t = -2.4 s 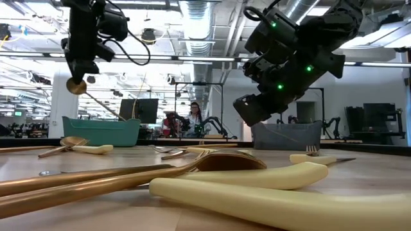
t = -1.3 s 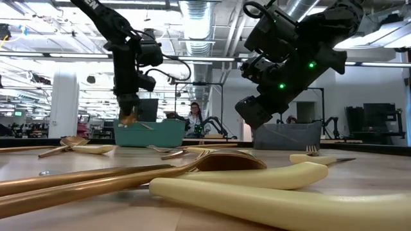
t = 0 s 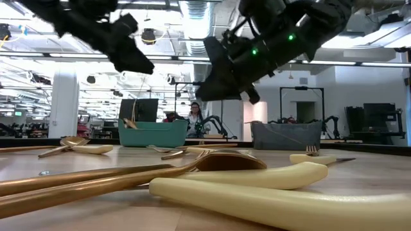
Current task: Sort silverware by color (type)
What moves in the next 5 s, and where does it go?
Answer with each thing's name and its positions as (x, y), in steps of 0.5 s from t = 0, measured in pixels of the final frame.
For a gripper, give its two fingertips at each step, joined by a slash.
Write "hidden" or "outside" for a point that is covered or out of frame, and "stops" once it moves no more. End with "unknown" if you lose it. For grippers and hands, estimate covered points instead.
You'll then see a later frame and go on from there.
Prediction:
cream-handled knife: (200, 151) (200, 151) (200, 151) (199, 151) (205, 133) (213, 92) (207, 58) (201, 24) (192, 6) (165, 29) (138, 51)
robot's left gripper: (153, 72)/(154, 68) (129, 83)/(128, 78) (130, 102)/(130, 102) (137, 107)/(138, 109) (139, 104)/(140, 106) (150, 75)/(151, 73) (160, 31)/(153, 24) outside outside outside (159, 34)/(159, 34)
robot's right gripper: (195, 96)/(201, 100) (190, 85)/(196, 89) (206, 125)/(211, 128) (204, 157)/(211, 157) (210, 156)/(214, 155) (209, 93)/(214, 94) (181, 34)/(183, 40) outside outside outside (184, 13)/(183, 30)

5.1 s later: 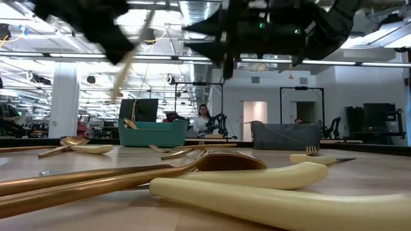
cream-handled knife: (133, 56) (44, 51) (9, 52) hidden hidden hidden hidden hidden hidden hidden hidden
cream-handled knife: (89, 149) (89, 149) (89, 149) (89, 149) (89, 149) (89, 149) (87, 149) (92, 149) (97, 148) (109, 146) (125, 136)
robot's left gripper: (134, 49)/(134, 48) (37, 49)/(37, 49) outside outside outside outside (65, 39)/(60, 26) (70, 51)/(68, 40) (73, 65)/(73, 57) (76, 68)/(77, 61) (76, 69)/(77, 62)
robot's right gripper: (182, 31)/(185, 46) (185, 55)/(190, 66) (189, 63)/(194, 73) (188, 57)/(193, 66) (180, 57)/(186, 65) (143, 87)/(153, 93) (99, 141)/(112, 140) (107, 145)/(115, 145) (90, 134)/(106, 136) (115, 159)/(121, 158) (132, 129)/(138, 129)

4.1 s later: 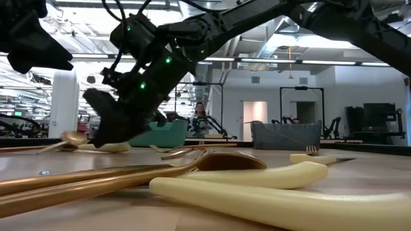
cream-handled knife: (98, 148) (112, 146) (131, 127) (148, 89) (147, 62) (146, 15) (145, 4) (145, 1) (138, 18) (63, 45) hidden
gold spoon: (66, 141) (71, 144) (70, 143) (69, 141) (82, 145) stops
gold fork: (37, 148) (41, 148) (45, 148) stops
robot's left gripper: (73, 66)/(73, 58) (76, 68)/(77, 62) (76, 69)/(77, 62) (76, 72)/(77, 67) (81, 67)/(82, 62) (89, 45)/(87, 43) outside outside outside (91, 72)/(90, 71) outside
robot's right gripper: (96, 143)/(112, 144) (117, 157)/(124, 156) (140, 117)/(145, 116) (174, 114)/(179, 113) (153, 70)/(156, 75) (143, 8)/(142, 16) outside/(141, 0) outside outside (163, 79)/(175, 87) (162, 81)/(173, 89)

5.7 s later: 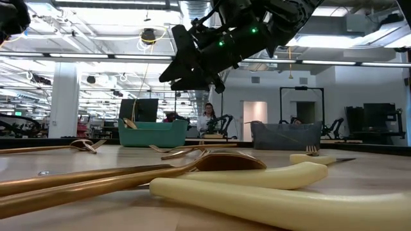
gold fork: (313, 153) (313, 153) (313, 153) (313, 153) (313, 153) (309, 154) (306, 145) (295, 124) (275, 101) (278, 108) (280, 115)
cream-handled knife: (320, 160) (320, 160) (320, 160) (320, 160) (320, 160) (326, 160) (348, 162) (360, 164) stops
robot's left gripper: outside (37, 39)/(29, 26) (93, 91)/(92, 90) (141, 90)/(140, 89) (157, 110)/(157, 110) (157, 115)/(157, 114) (152, 91)/(151, 90) (151, 94)/(150, 93) (149, 99)/(149, 99) stops
robot's right gripper: (160, 79)/(171, 88) (180, 93)/(190, 98) (291, 128)/(292, 123) (329, 137)/(335, 137) (308, 154)/(317, 157) (304, 166)/(313, 167) (305, 154)/(305, 155) (285, 122)/(286, 123) (263, 95)/(264, 95) (269, 104)/(269, 103) (270, 117)/(271, 116)

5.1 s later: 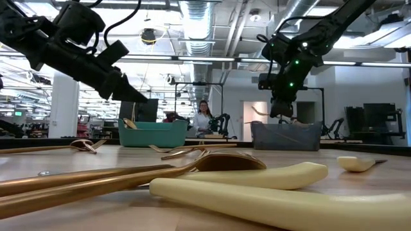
gold fork: (280, 117) (280, 136) stops
robot's left gripper: (146, 100)/(147, 101) (144, 107)/(145, 106) (141, 90)/(140, 86) (136, 34)/(135, 29) (117, 58)/(115, 51) (118, 62)/(119, 57) (119, 60)/(120, 54) (119, 59)/(120, 54) (117, 55)/(119, 50) (116, 53)/(118, 49) (117, 59)/(118, 54)
robot's right gripper: (270, 117)/(271, 115) (263, 115)/(268, 112) (252, 122)/(259, 125) (328, 115)/(329, 114) outside outside outside outside outside outside outside

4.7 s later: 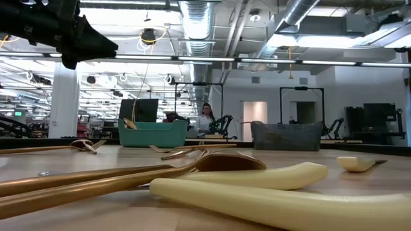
gold spoon: hidden (347, 99) (215, 83) (200, 66) (190, 55) (187, 53) (178, 61) (167, 78) (155, 99) (143, 120) (139, 128)
robot's left gripper: (116, 53)/(118, 49) (118, 68)/(119, 65) (131, 51)/(129, 49) (140, 24)/(136, 25) (165, 15)/(162, 21) (159, 20)/(159, 20) (152, 36)/(152, 36) (138, 76)/(138, 76) (129, 83)/(129, 83) (123, 102)/(124, 103) (139, 90)/(144, 86)
robot's right gripper: outside (341, 104)/(342, 103) (212, 88)/(214, 89) (190, 69)/(191, 71) (186, 57)/(186, 60) (184, 57)/(185, 61) (179, 55)/(181, 63) (194, 83)/(200, 91) (197, 86)/(202, 93) (200, 97)/(208, 100) (176, 127)/(184, 128)

